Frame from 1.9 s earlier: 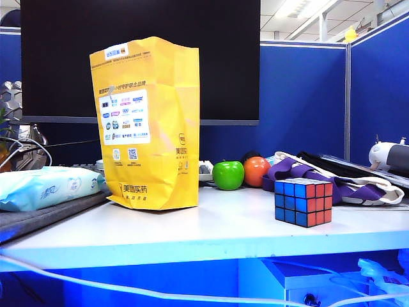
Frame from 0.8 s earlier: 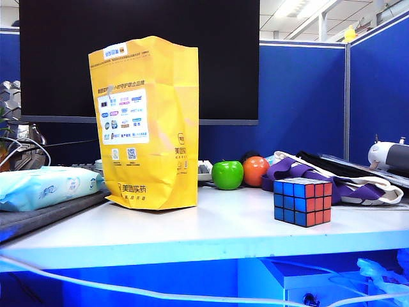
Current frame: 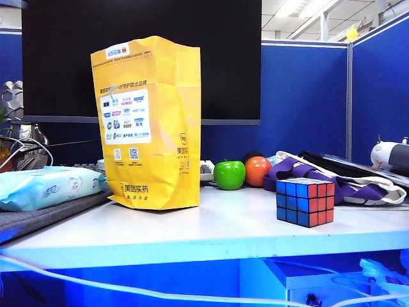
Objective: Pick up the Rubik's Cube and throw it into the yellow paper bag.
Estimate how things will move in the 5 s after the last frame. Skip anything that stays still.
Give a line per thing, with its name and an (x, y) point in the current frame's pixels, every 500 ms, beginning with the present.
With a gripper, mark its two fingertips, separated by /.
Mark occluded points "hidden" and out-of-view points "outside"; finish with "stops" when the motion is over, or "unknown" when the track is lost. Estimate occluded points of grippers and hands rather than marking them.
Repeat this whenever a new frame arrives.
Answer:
Rubik's Cube: (304, 202) (304, 202) (304, 202) (304, 202) (304, 202) (285, 121) (260, 14) (191, 0) (161, 6) hidden hidden
robot's left gripper: (34, 10)/outside (139, 63)/(153, 67) (206, 43)/(220, 32) (209, 83)/(221, 70) (212, 79)/(223, 66) (199, 63)/(212, 53) outside outside (48, 7)/(59, 0) (50, 12)/(61, 5) (58, 2)/outside
robot's right gripper: outside (301, 79)/(345, 95) (304, 113)/(344, 124) (291, 153)/(327, 162) (286, 185)/(319, 193) (286, 182)/(310, 190) outside/(269, 17) outside outside outside/(165, 22) outside/(180, 11)

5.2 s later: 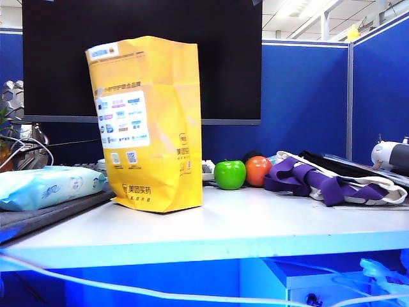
robot's right gripper: outside outside outside (310, 68)/(311, 68) (311, 69)/(312, 69) (347, 43)/(349, 44) outside outside outside stops

